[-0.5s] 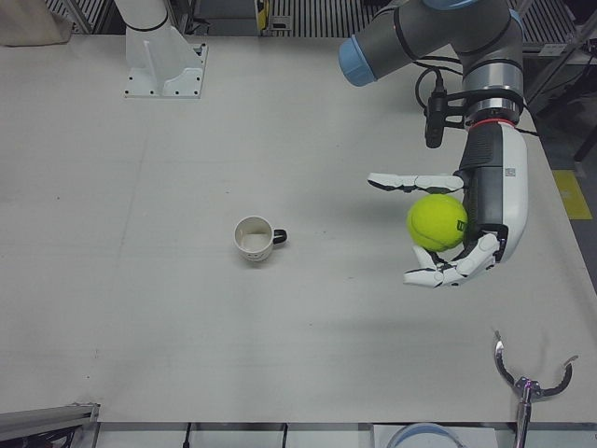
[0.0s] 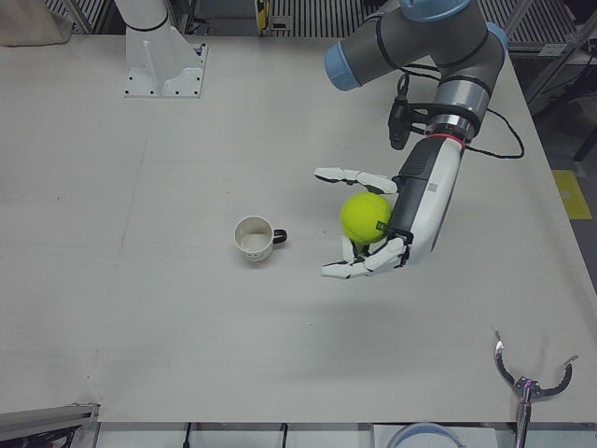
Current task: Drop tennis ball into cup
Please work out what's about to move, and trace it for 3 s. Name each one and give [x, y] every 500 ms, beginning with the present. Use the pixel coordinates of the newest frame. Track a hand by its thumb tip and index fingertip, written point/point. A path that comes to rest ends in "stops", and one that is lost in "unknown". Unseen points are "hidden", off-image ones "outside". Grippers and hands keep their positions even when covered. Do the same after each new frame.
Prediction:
yellow tennis ball: [367, 218] [313, 214] [260, 210] [242, 216] [247, 228] [251, 237] [256, 243]
five-fingered robot hand: [316, 174]/[323, 271] [273, 178]/[271, 260] [231, 183]/[219, 249] [212, 184]/[200, 255] [208, 182]/[204, 272] [211, 186]/[214, 290] [216, 193]/[227, 308]

